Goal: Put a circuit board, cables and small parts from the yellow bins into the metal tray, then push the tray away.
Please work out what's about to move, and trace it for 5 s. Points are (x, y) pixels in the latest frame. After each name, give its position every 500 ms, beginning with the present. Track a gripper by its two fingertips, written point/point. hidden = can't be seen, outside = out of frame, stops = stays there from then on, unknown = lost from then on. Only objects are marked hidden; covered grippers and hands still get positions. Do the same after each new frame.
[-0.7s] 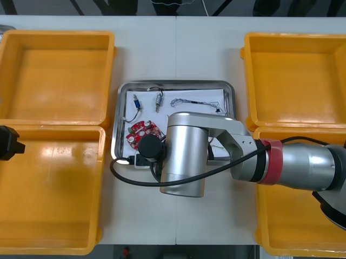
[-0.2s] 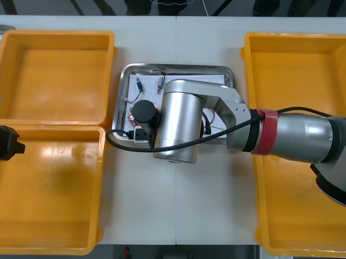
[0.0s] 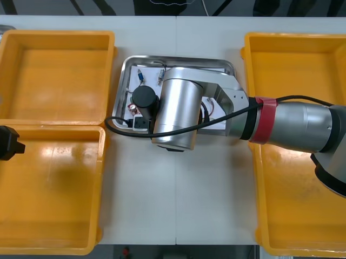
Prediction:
metal tray: (175, 94) (175, 80) (176, 69) (176, 63) (176, 56) (176, 54) stops
round red circuit board: (144, 105) (145, 91) (145, 81) (145, 75) (146, 69) (147, 66) stops
blue plug with short wire: (138, 81) (139, 68) (139, 58) (139, 52) (139, 47) (140, 44) stops
silver plug with short wire: (161, 73) hidden hidden hidden hidden hidden hidden hidden (161, 35) stops
red, black and yellow cable: (191, 111) (191, 96) (190, 85) (190, 78) (190, 71) (190, 68) stops
robot's right gripper: (175, 134)/(176, 130) (178, 119)/(178, 115) (175, 104)/(176, 100) (172, 97)/(173, 93) (176, 92)/(176, 88) (176, 93)/(177, 85) (179, 101)/(179, 85) (179, 99)/(180, 82) (183, 98)/(192, 81) (229, 119)/(245, 109) (279, 126)/(298, 123)

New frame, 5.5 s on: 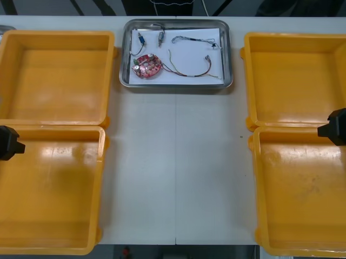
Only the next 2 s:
robot's right gripper: (319, 133)/(340, 134) (330, 144)/outside (340, 146)/outside (343, 148)/outside (343, 148)/outside

